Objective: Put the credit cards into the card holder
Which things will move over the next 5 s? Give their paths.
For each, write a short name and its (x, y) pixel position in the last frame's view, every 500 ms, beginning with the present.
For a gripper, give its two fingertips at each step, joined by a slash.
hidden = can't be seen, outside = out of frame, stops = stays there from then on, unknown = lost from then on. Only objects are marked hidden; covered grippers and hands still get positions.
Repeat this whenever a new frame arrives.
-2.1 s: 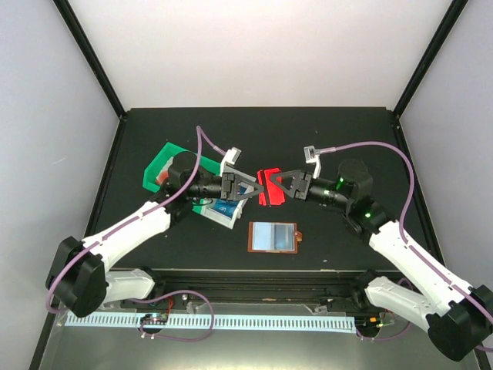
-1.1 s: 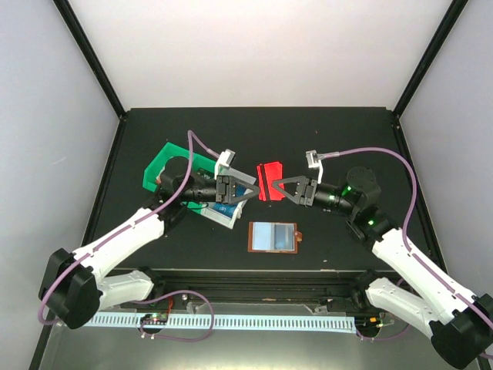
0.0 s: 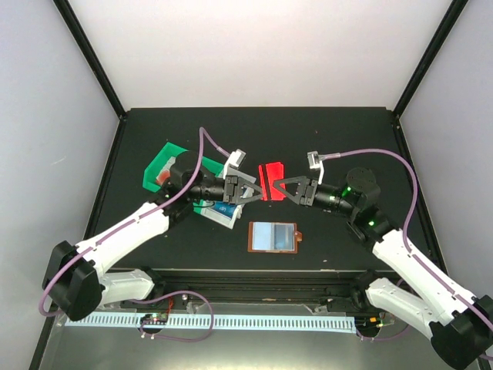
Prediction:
red credit card: (271, 181) (263, 178) (246, 187) (245, 232) (244, 239) stops
red credit card: (272, 181) (278, 180) (289, 195) (286, 231) (282, 231) (279, 232) (277, 233) (272, 234) (270, 235) (269, 234) (263, 231)
robot's left gripper: (266, 194)/(266, 194) (258, 186)/(258, 186) (243, 199)/(243, 199) (242, 242)/(242, 242) (240, 248)/(241, 248) stops
robot's right gripper: (274, 184)/(274, 184) (279, 181)/(279, 181) (291, 198)/(291, 198) (287, 233)/(287, 233) (282, 233)/(282, 233) (278, 235)/(278, 235) (279, 235)/(279, 235) (271, 235)/(271, 235) (267, 236)/(271, 238) (266, 234)/(275, 238) (256, 231)/(265, 233)

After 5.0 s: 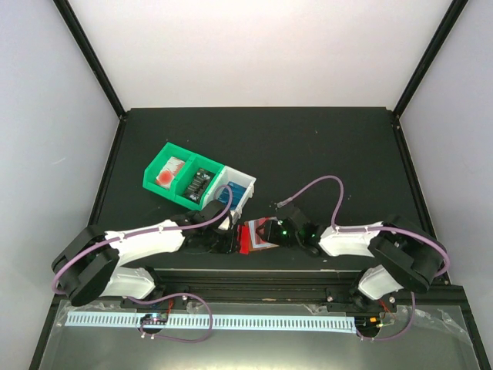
red credit card: (243, 240) (243, 240) (243, 239) (243, 238) (244, 229) (250, 224) (250, 221) (253, 224) (255, 228) (257, 228) (260, 228)
robot's left gripper: (239, 248)/(240, 248) (238, 248)/(239, 248) (238, 247)/(239, 247) (236, 247)/(237, 247) (239, 237)/(240, 237) (246, 234)/(247, 234) (249, 232)/(249, 231) (253, 233)/(253, 233) (254, 237)/(255, 237) (256, 237)/(257, 237) (259, 237)/(260, 237)
robot's right gripper: (256, 231)/(265, 233) (261, 230)/(274, 232) (258, 228)/(271, 229) (251, 229)/(263, 228) (259, 217)/(275, 216) (289, 229)/(304, 229) (284, 231)/(299, 230) (282, 233)/(293, 232) (280, 240)/(288, 240) (280, 239)/(290, 240) (278, 237)/(292, 237)

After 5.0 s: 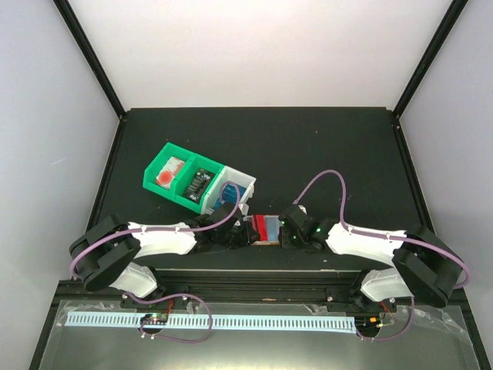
robot's left gripper: (259, 237)/(260, 237) (260, 240)/(261, 239) (259, 238)/(260, 237) (255, 236)/(256, 236) (257, 235)/(258, 235) (258, 236)/(260, 235) (263, 234)/(264, 233) (259, 239)/(260, 238) (259, 235)/(263, 234) (255, 238)/(265, 237) (244, 238)/(261, 238)

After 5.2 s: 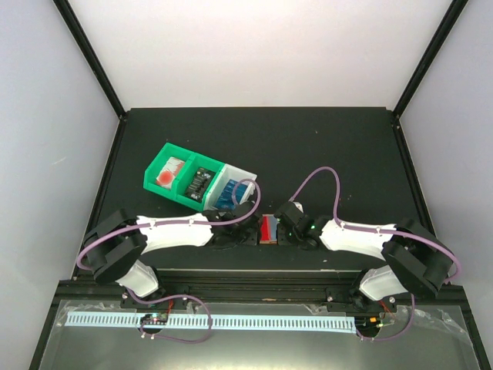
red credit card: (263, 229) (265, 229) (269, 229) (275, 230) (278, 231) stops
green and white card bins: (200, 183) (200, 183) (200, 183) (200, 183) (200, 182) (200, 182) (200, 181) (199, 178) (198, 174) stops
robot's left gripper: (247, 235)/(261, 235) (250, 232)/(263, 233) (259, 230)/(270, 231) (267, 231)/(276, 232) (267, 228)/(281, 229) (241, 227)/(254, 229) (226, 224)/(239, 227) (223, 204)/(237, 206) (223, 201)/(239, 203) (229, 230)/(245, 230) (231, 237)/(248, 235)
robot's right gripper: (277, 234)/(286, 234) (277, 234)/(286, 234) (277, 234)/(286, 234) (278, 236)/(287, 236) (285, 234)/(296, 234) (287, 234)/(300, 234) (288, 234)/(301, 234) (289, 228)/(303, 229) (286, 223)/(300, 224) (278, 224)/(294, 225) (294, 228)/(297, 228)

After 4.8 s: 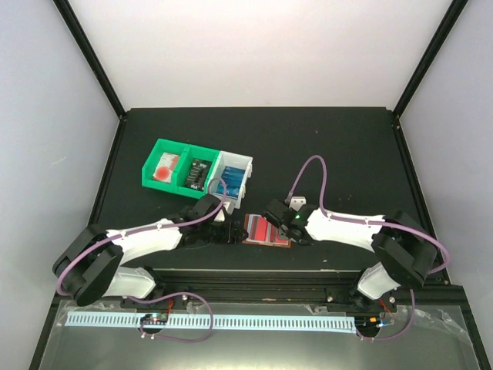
red credit card: (259, 229) (257, 229) (248, 228) (241, 227) hidden hidden hidden hidden hidden hidden hidden
brown leather card holder: (267, 230) (264, 230) (252, 229) (244, 228) (251, 228) (257, 227) (260, 224) (253, 225) (245, 224) stops
robot's left gripper: (231, 237)/(248, 235) (230, 235)/(247, 234) (222, 231)/(233, 230) (228, 228)/(234, 227) (232, 233)/(240, 232) (212, 231)/(224, 229) (213, 236)/(223, 234) (221, 235)/(229, 234) (231, 231)/(235, 231) (232, 231)/(235, 231) (234, 229)/(237, 229)
robot's right gripper: (288, 228)/(300, 229) (292, 224)/(293, 224) (271, 218)/(272, 218) (246, 214)/(247, 214) (242, 218)/(245, 218) (241, 210)/(252, 210) (299, 213)/(309, 215) (270, 218)/(280, 219) (252, 223)/(263, 223) (243, 224)/(254, 225) (237, 227)/(246, 229)

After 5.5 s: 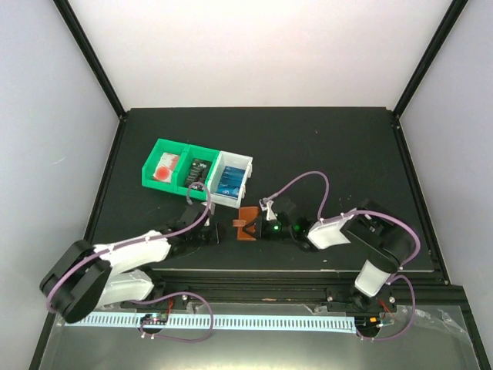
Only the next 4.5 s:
brown leather card holder: (247, 224) hidden hidden (283, 228) (276, 230) (276, 229) (276, 229) (276, 229) (274, 230) (271, 230)
robot's left gripper: (218, 232)/(225, 231) (199, 221)/(215, 218) (198, 215)/(215, 213) (194, 214)/(213, 213) (198, 214)/(223, 215) (223, 224)/(241, 225) (235, 230)/(252, 230) (236, 231)/(253, 231) (238, 236)/(255, 235) (246, 234)/(263, 234)
robot's right gripper: (243, 229)/(246, 229) (281, 217)/(285, 217) (317, 228)/(321, 226) (279, 235)/(290, 230) (257, 216)/(277, 212) (283, 217)/(297, 215) (283, 219)/(291, 218) (287, 221)/(290, 221) (286, 218)/(287, 218) (284, 222)/(285, 222)

